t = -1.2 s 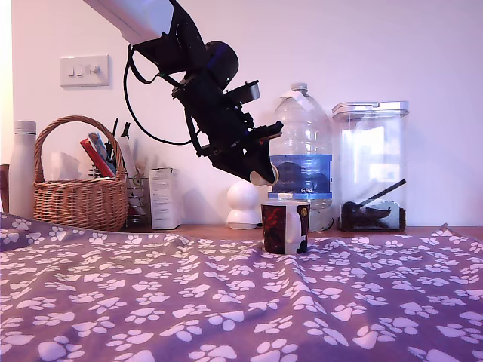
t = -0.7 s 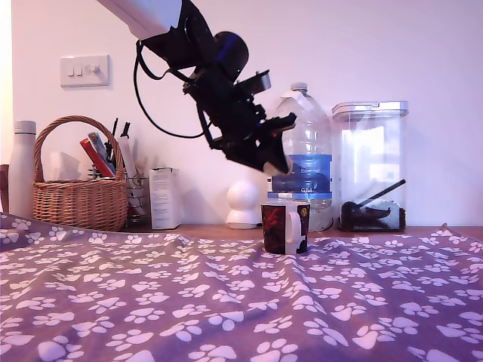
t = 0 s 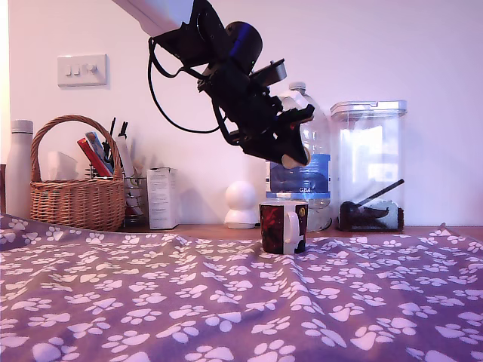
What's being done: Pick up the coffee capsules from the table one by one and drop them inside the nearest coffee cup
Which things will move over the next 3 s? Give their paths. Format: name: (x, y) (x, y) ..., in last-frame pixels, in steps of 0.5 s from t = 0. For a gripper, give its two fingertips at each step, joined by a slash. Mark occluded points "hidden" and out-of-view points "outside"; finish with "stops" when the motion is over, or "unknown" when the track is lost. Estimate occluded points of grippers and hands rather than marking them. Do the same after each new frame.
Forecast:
white coffee capsule: (296, 157) (283, 168) (278, 194) (279, 198) hidden hidden hidden
black robot gripper: (306, 165)/(300, 164) (293, 176)/(288, 175) (287, 203)/(281, 202) (289, 206)/(283, 205) (293, 203)/(274, 204) (294, 202)/(270, 203) (282, 162)/(273, 162)

